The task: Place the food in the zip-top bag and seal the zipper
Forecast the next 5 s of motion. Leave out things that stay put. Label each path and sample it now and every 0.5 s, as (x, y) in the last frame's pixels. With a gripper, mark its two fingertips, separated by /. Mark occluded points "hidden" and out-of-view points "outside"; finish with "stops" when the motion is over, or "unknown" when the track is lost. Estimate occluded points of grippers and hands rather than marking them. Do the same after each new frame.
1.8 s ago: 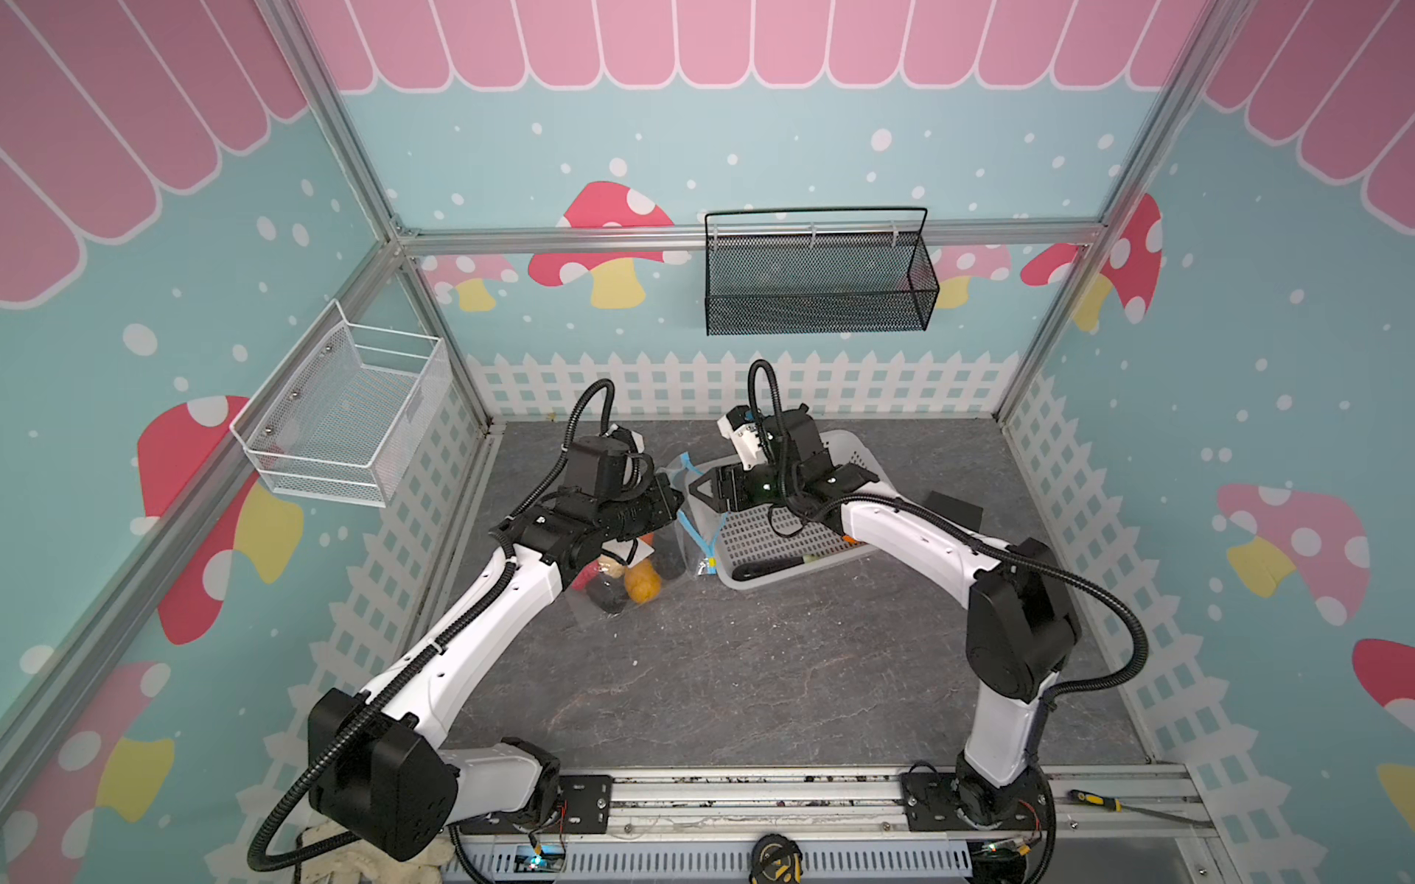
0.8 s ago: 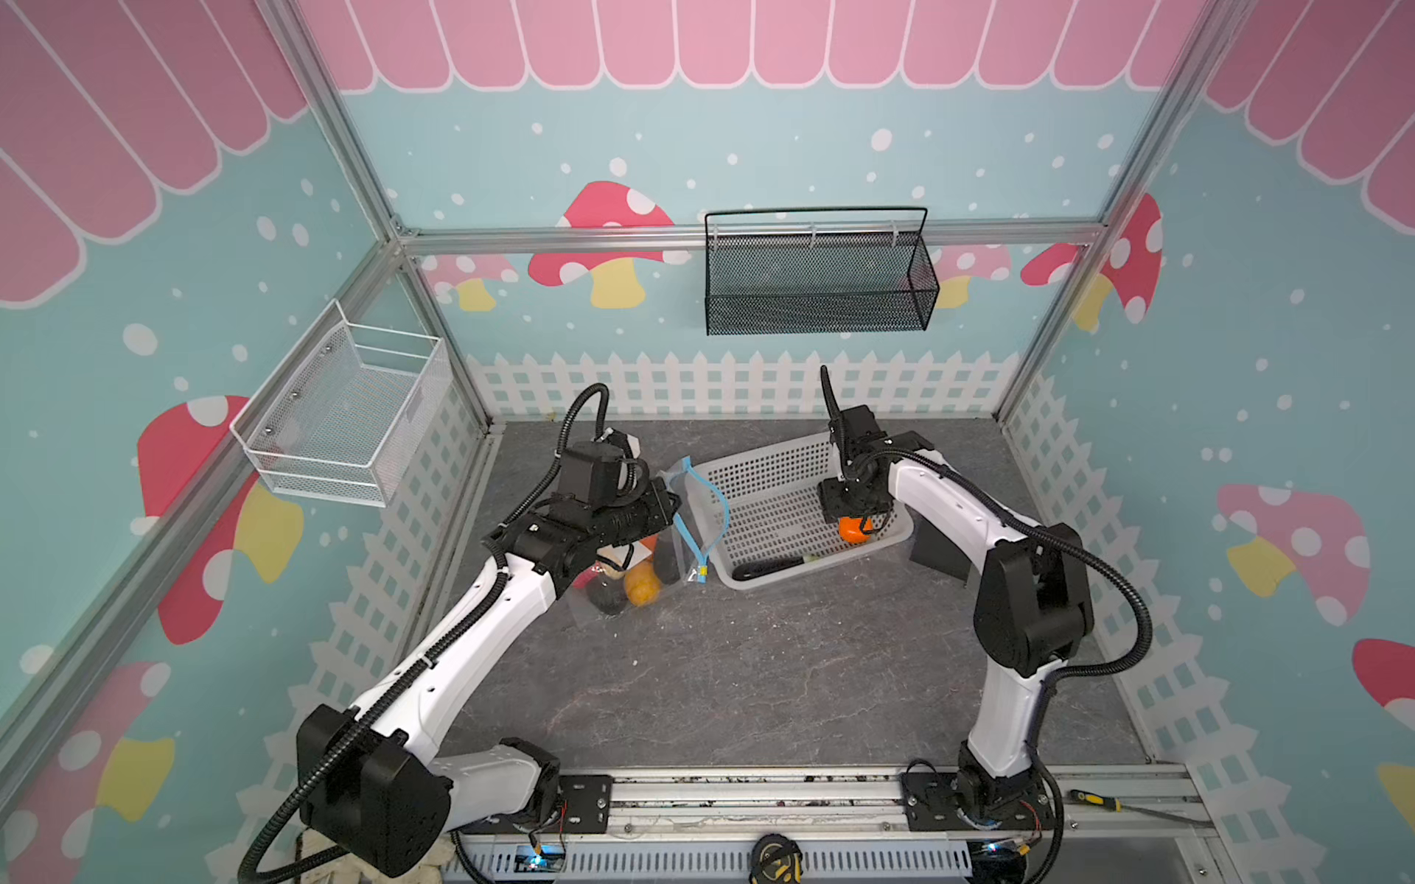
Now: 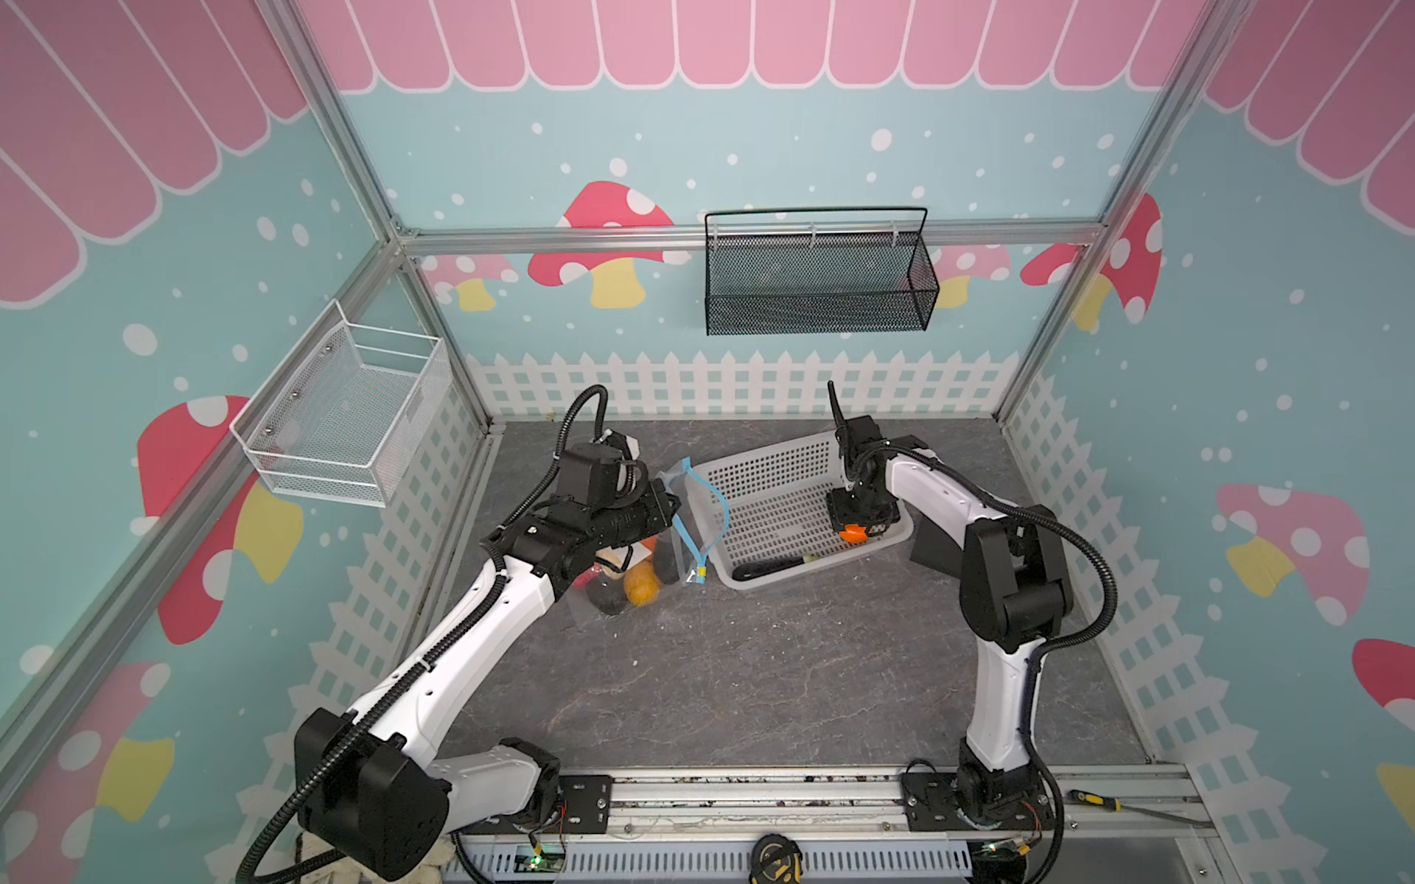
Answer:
bright orange fruit: (853, 530) (849, 532) (845, 533) (841, 534) (838, 535) (838, 535) (810, 522) (758, 498) (714, 491) (696, 512) (685, 532)
robot's right gripper: (837, 526)/(873, 521) (831, 529)/(866, 525) (822, 529)/(865, 524) (821, 531)/(857, 528) (821, 534)/(855, 531) (822, 534)/(852, 532) (812, 526)/(839, 525) (753, 502)/(777, 498) (707, 497)/(728, 488) (683, 527)/(704, 517) (681, 541)/(703, 531)

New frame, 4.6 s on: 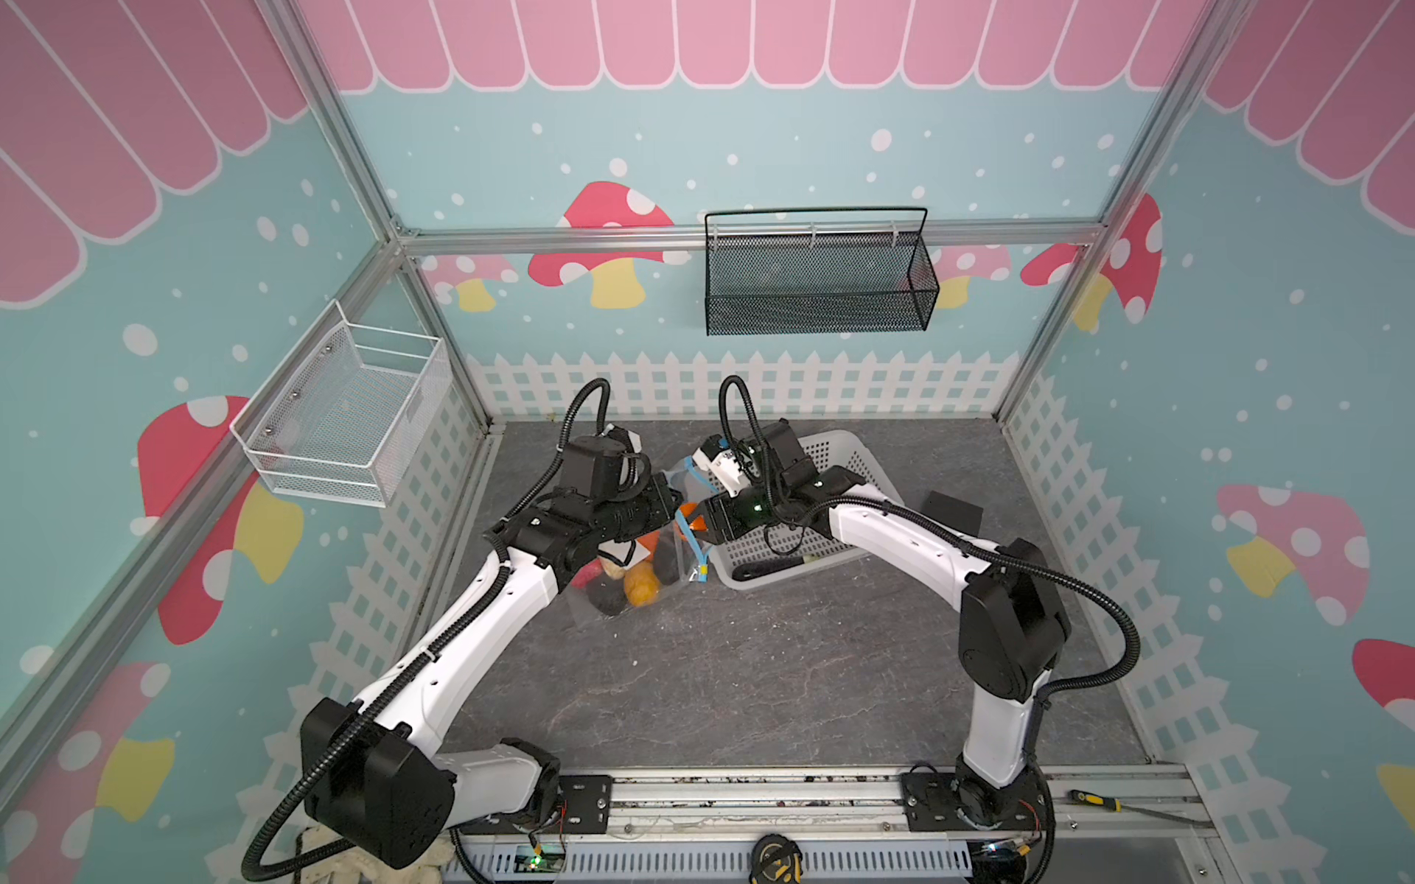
bright orange fruit: (694, 517) (684, 536) stops
dark eggplant with green stem: (769, 568) (769, 568) (769, 568) (769, 568) (769, 568) (770, 568) (771, 568) (787, 557) (808, 543) (821, 531) (825, 526)
robot's right gripper: (682, 529)/(703, 518) (681, 541)/(703, 532) (677, 538)/(702, 527) (685, 534)/(711, 521) (748, 524)/(778, 506) (766, 551)/(797, 533) (763, 569)/(792, 551) (761, 575)/(789, 557) (794, 541)/(827, 529) (796, 537)/(831, 526) (791, 524)/(819, 515)

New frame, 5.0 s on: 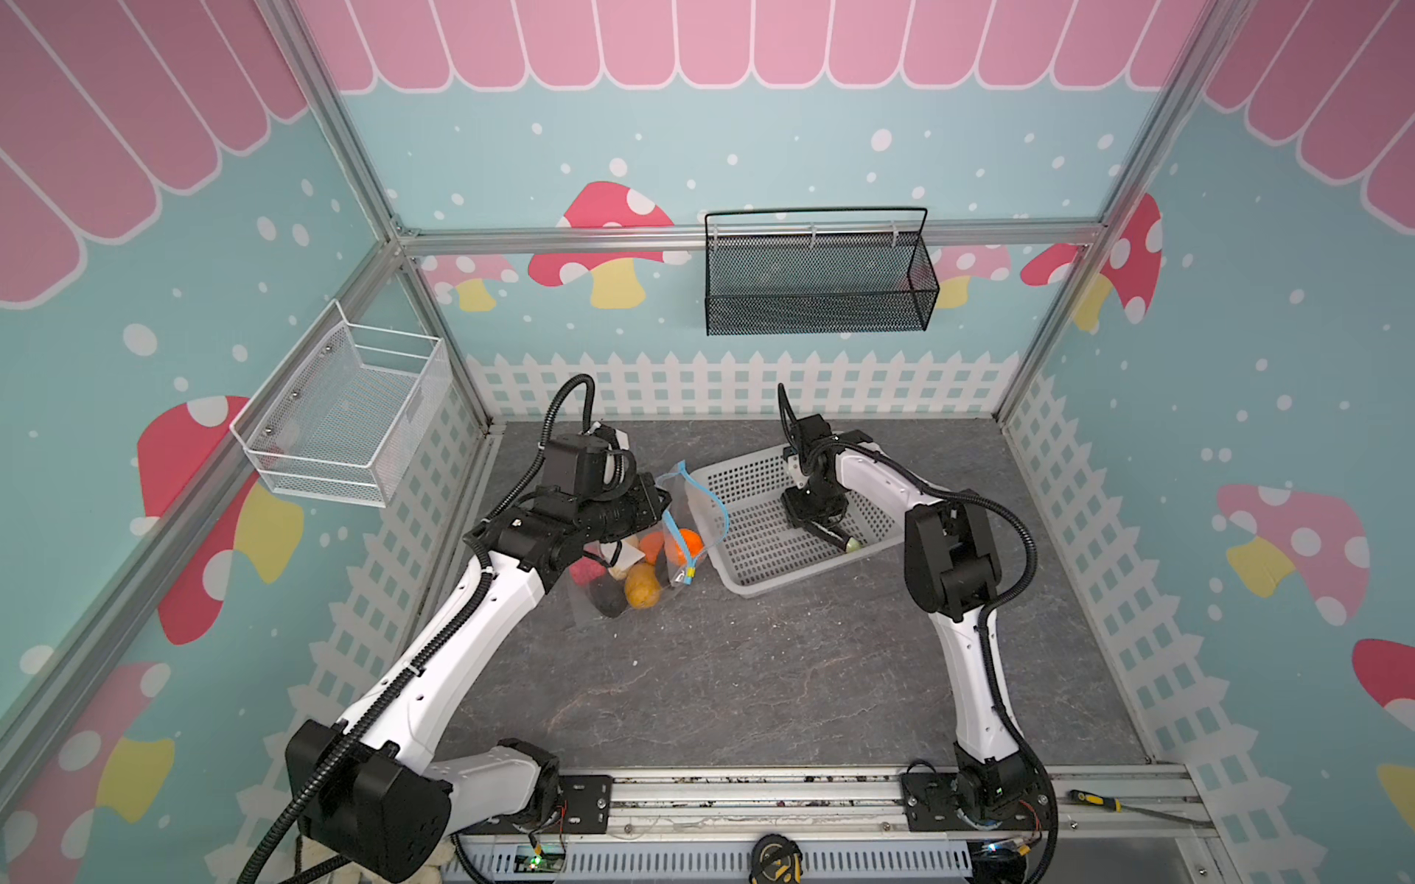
dark eggplant with green stem: (825, 526) (821, 526) (817, 524) (810, 514) (796, 502) (777, 484) (742, 475) (701, 498) (660, 521) (650, 532) (647, 539)
robot's right gripper: (791, 524)/(819, 515) (794, 520)/(815, 513) (791, 512)/(810, 508) (784, 488)/(804, 485) (773, 466)/(790, 469) (781, 451)/(792, 457) (738, 412)/(747, 417) (689, 439)/(697, 443) (668, 461)/(681, 467) (661, 461)/(675, 467) (693, 483)/(717, 472)

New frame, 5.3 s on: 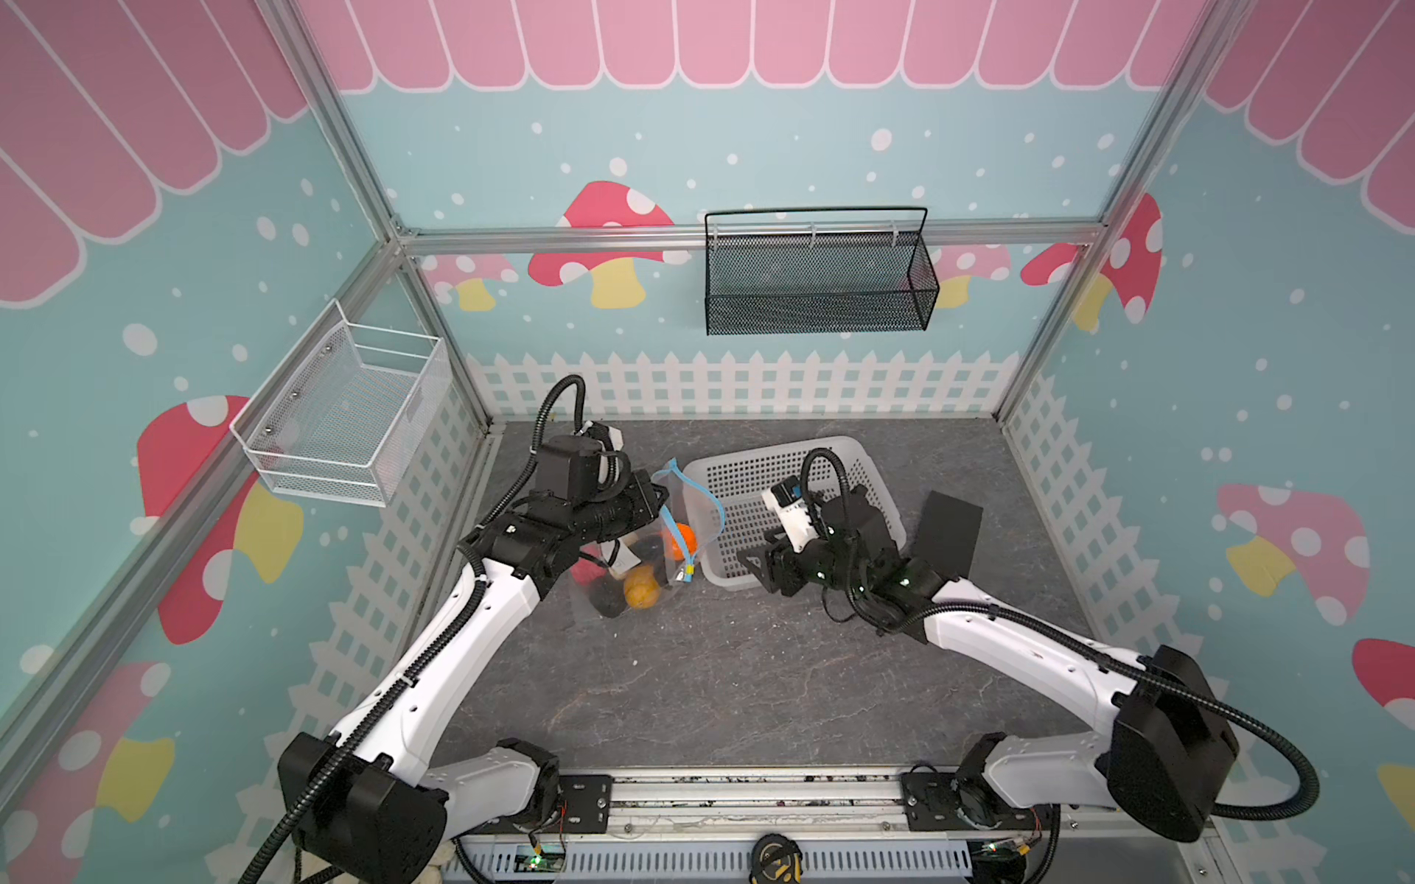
white plastic basket: (792, 511) (790, 508) (788, 496) (786, 472) (786, 454) stops
yellow round fruit: (641, 590) (641, 590) (641, 590) (641, 590) (641, 590) (641, 590) (641, 591) (641, 592) (641, 593) (641, 594) (677, 580)
dark round fruit: (606, 594) (606, 594) (606, 594) (606, 594) (606, 594) (606, 594) (606, 594) (606, 594) (607, 595) (608, 597) (654, 593)
red fruit: (586, 566) (586, 566) (586, 566) (587, 564) (588, 564) (588, 564) (588, 564) (588, 564) (589, 564) (590, 566) (629, 561)
robot's right gripper: (738, 555)/(764, 537) (774, 615)/(794, 601) (749, 582)/(766, 571) (748, 550)/(764, 540) (763, 524)/(781, 515) (756, 516)/(778, 515) (729, 509)/(745, 519) (721, 521)/(729, 529) (721, 524)/(722, 525) (707, 521)/(708, 522) (702, 484)/(702, 485)

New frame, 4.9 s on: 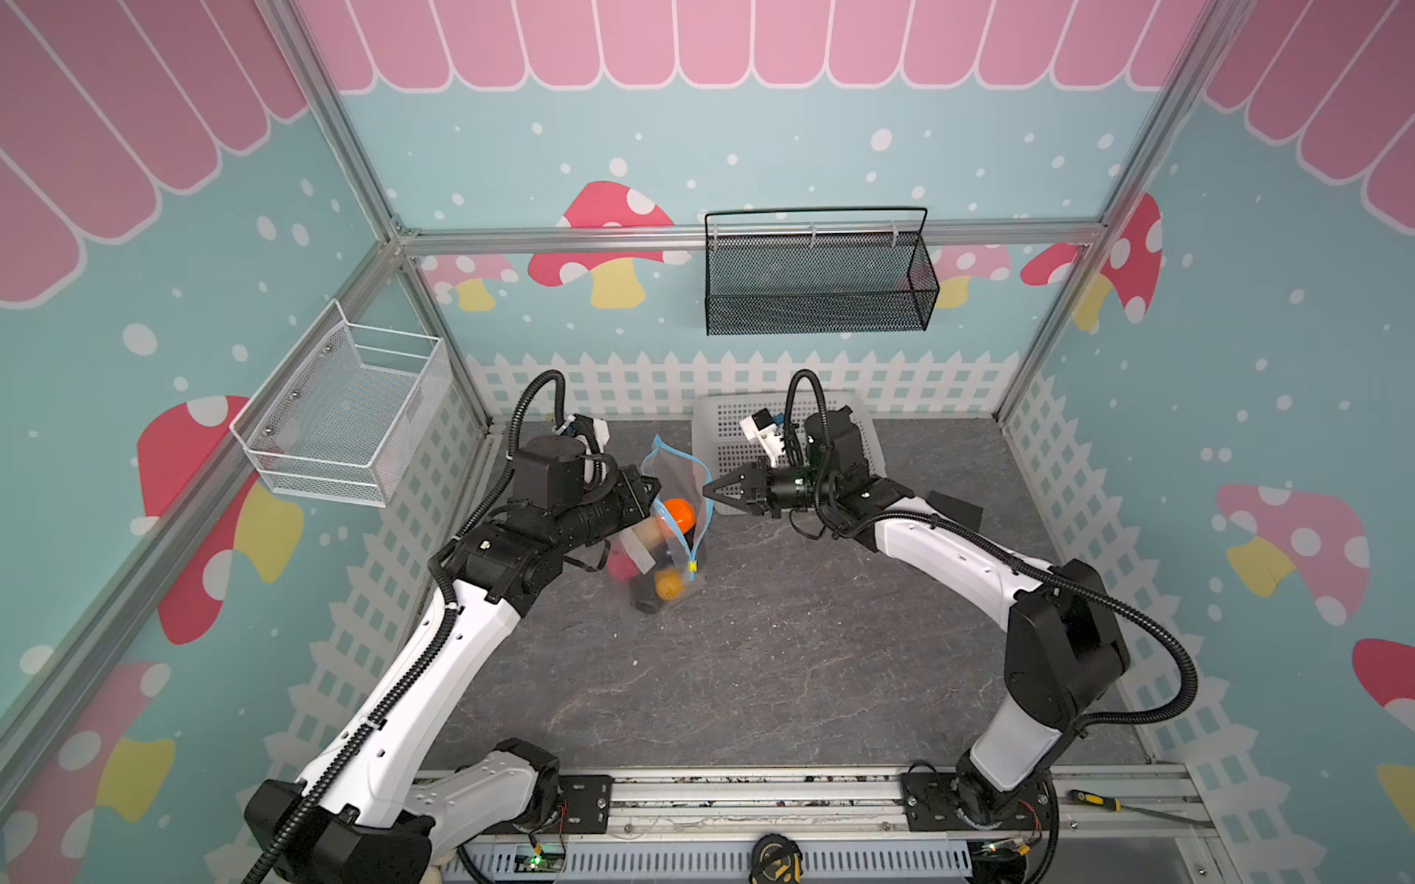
clear zip-top bag with blue zipper: (659, 530) (683, 511) (692, 495) (696, 502) (701, 504) (704, 504) (704, 504) (704, 506) (705, 510) stops
bright orange fruit: (677, 517) (688, 513) (694, 495) (686, 509) (670, 524) (674, 529) stops
dark eggplant with green stem: (657, 546) (683, 539) (692, 528) (696, 539) (701, 546) (704, 550) (704, 552) (705, 554) (709, 558) stops
yellow round fruit: (670, 583) (707, 568) (719, 552) (721, 558) (725, 564) (729, 565) (731, 566) (732, 567) (735, 565) (732, 558) (730, 550)
dark round fruit: (646, 594) (688, 586) (705, 570) (704, 578) (705, 586) (709, 587) (711, 587) stops
red fruit: (621, 564) (659, 552) (670, 533) (673, 541) (677, 548) (681, 552) (682, 554) (682, 556) (684, 563) stops
robot's left gripper: (658, 485)/(658, 485) (654, 469)/(654, 469) (666, 458)/(666, 458) (671, 477)/(671, 477) (691, 463)/(691, 463) (696, 464)/(696, 464) (697, 464)/(697, 464) (699, 465)/(699, 465) (700, 470)/(700, 470) stops
robot's right gripper: (704, 491)/(705, 492) (700, 463)/(700, 463) (705, 449)/(706, 449) (706, 474)/(707, 474) (703, 462)/(704, 463) (703, 463)/(704, 463) (702, 460)/(703, 461) (701, 460)/(702, 460) (697, 460)/(701, 461) (717, 453)/(739, 441) (740, 500)/(771, 459)

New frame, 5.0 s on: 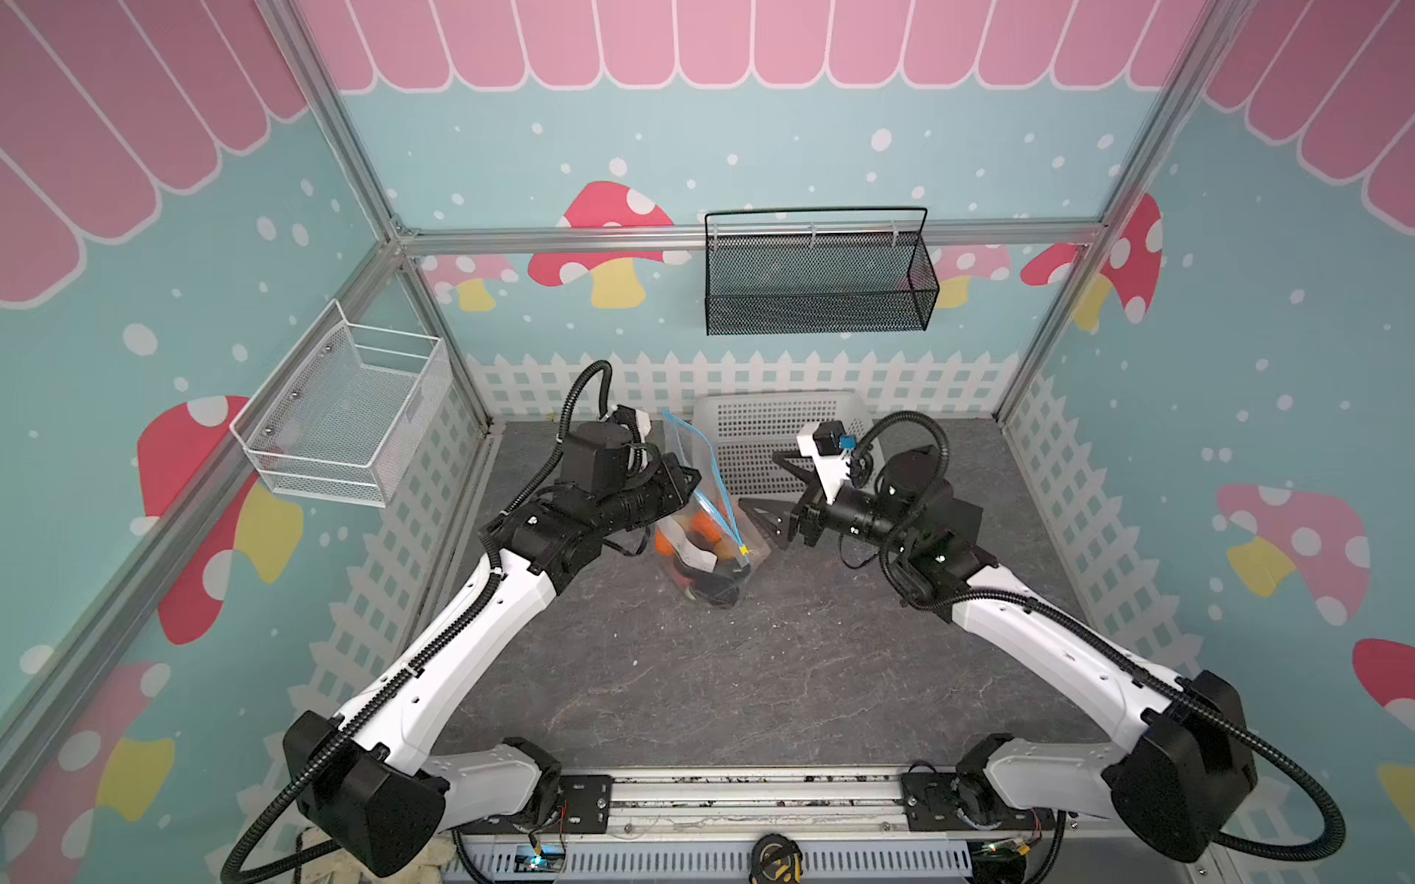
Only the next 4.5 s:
robot's right gripper: (740, 500)/(771, 459) (751, 593)/(770, 544) (741, 557)/(749, 539) (739, 553)/(748, 538) (737, 553)/(750, 532) (738, 552)/(751, 531) (738, 566)/(755, 534) (737, 559)/(750, 536) (742, 546)/(744, 544) (746, 543)/(746, 542)

